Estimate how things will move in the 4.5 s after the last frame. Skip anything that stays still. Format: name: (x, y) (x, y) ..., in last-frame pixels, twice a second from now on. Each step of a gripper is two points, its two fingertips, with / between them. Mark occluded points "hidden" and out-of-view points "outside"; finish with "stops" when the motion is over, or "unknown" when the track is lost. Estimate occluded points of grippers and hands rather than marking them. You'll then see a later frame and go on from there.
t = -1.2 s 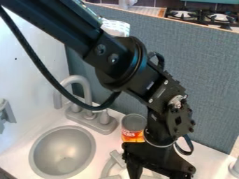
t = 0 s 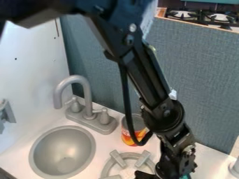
yellow cloth: hidden hidden hidden hidden (134, 164) (134, 169) (134, 169) (134, 170) (131, 171) (128, 172)
black robot gripper: outside outside outside outside (125, 165)/(143, 169) (126, 171)/(142, 174) (126, 171)/(142, 175) (125, 173)/(141, 177) (122, 175)/(139, 178) (116, 175)/(140, 178)

